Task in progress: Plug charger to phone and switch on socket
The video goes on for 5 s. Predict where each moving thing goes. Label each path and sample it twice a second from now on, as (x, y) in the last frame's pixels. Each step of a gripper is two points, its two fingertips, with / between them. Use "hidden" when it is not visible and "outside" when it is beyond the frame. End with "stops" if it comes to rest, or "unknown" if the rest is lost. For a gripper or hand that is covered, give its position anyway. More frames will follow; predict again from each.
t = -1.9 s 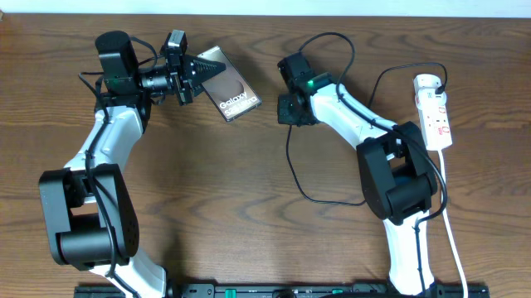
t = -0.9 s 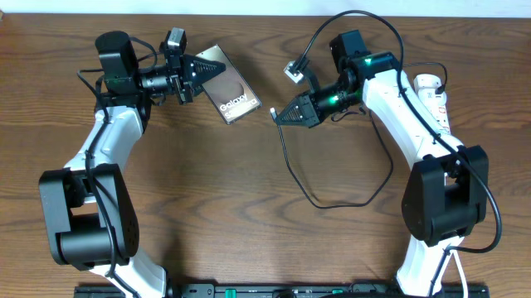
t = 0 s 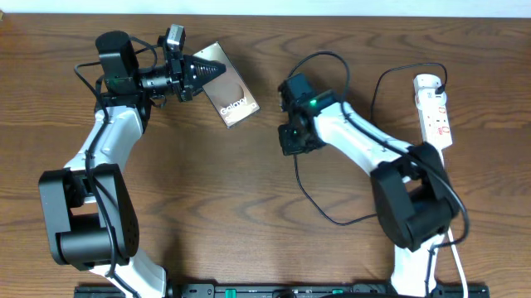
black charger cable: (382, 207) (382, 207) (382, 206) (393, 189) (397, 176) (391, 173) (385, 171) (381, 169) stops
robot's right gripper: (294, 147)/(294, 147) (294, 150)/(295, 150) (295, 154)/(295, 154) (286, 143)/(286, 143) (282, 142)/(282, 142) (275, 140)/(275, 140) (256, 148)/(256, 148) (256, 146)/(256, 146) (251, 143)/(251, 143) stops

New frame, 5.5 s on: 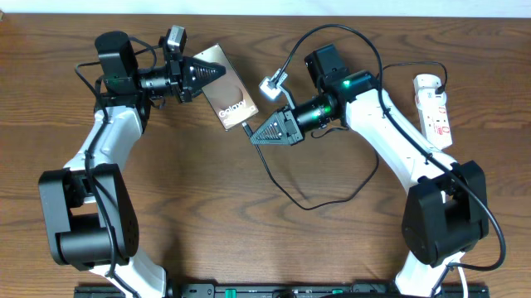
black charger cable: (377, 166) (376, 165) (373, 164) (373, 164) (372, 164) (372, 164) (371, 164) (370, 164) (369, 163) (370, 163) (387, 172)
robot's right gripper: (252, 139)/(252, 139) (251, 134)/(251, 134) (249, 136)/(249, 136) (249, 136)/(249, 136) (248, 138)/(248, 138) (248, 138)/(248, 138) (248, 137)/(248, 137) (248, 137)/(248, 137) (251, 131)/(251, 131) (253, 132)/(253, 132) (279, 136)/(279, 136)

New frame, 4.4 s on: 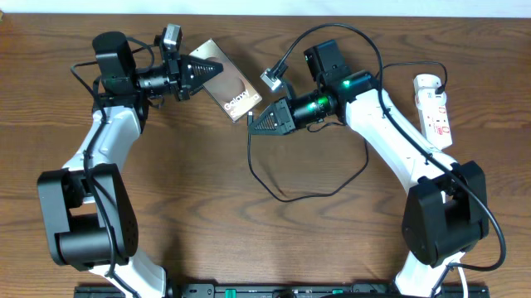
black charger cable: (367, 161) (384, 170) (384, 197) (377, 203) (376, 204) (385, 194) (401, 178) (391, 196) (385, 207) stops
robot's right gripper: (251, 130)/(251, 130) (270, 135)/(270, 135) (292, 143)/(292, 143) (286, 145)/(288, 145) (282, 145)/(284, 144) (283, 148)/(283, 148) (292, 141)/(292, 141) (305, 137)/(305, 137) (301, 148)/(307, 147) (297, 144)/(305, 142) (302, 144)/(302, 144)

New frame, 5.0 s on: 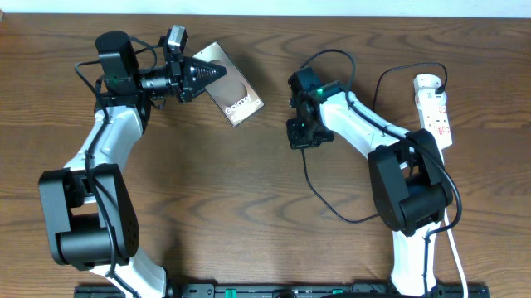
black charger cable: (385, 207) (385, 207) (385, 207) (394, 188) (399, 171) (385, 165) (380, 166) stops
robot's right gripper: (302, 144)/(302, 144) (305, 144)/(305, 144) (307, 152)/(311, 151) (295, 155)/(295, 155) (282, 151)/(282, 151) (263, 141)/(263, 141) (259, 135)/(259, 135) (257, 136)/(257, 136) (256, 138)/(256, 138) (261, 133)/(261, 133) (260, 133)/(260, 133)

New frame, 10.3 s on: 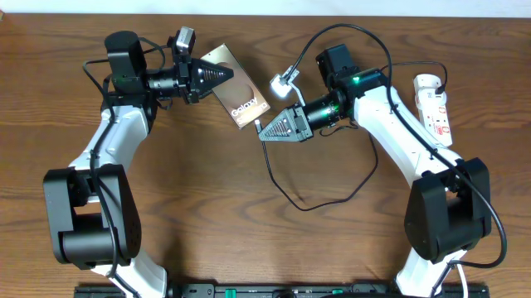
Galaxy phone: (235, 86) (235, 86) (236, 86) (238, 86) (244, 85) (247, 83) (249, 87) (250, 101) (252, 118) (253, 124) (255, 126)
black charger cable: (376, 165) (376, 165) (376, 164) (376, 164) (368, 161) (369, 161) (380, 162) (395, 166) (395, 172) (393, 176) (392, 177)
robot's left gripper: (232, 75)/(232, 74) (232, 75)/(232, 74) (232, 74)/(232, 74) (237, 75)/(237, 74) (241, 75)/(241, 75) (242, 76)/(242, 75) (244, 78)/(244, 78) (246, 99)/(246, 99) (247, 113)/(247, 112) (247, 120)/(247, 120) (248, 122)/(248, 121)
robot's right gripper: (261, 136)/(261, 136) (260, 135)/(260, 135) (260, 134)/(260, 134) (261, 136)/(261, 136) (265, 133)/(265, 133) (272, 128)/(272, 128) (297, 119)/(297, 119) (307, 124)/(307, 124) (299, 136)/(299, 136) (305, 134)/(305, 134) (289, 135)/(304, 134)

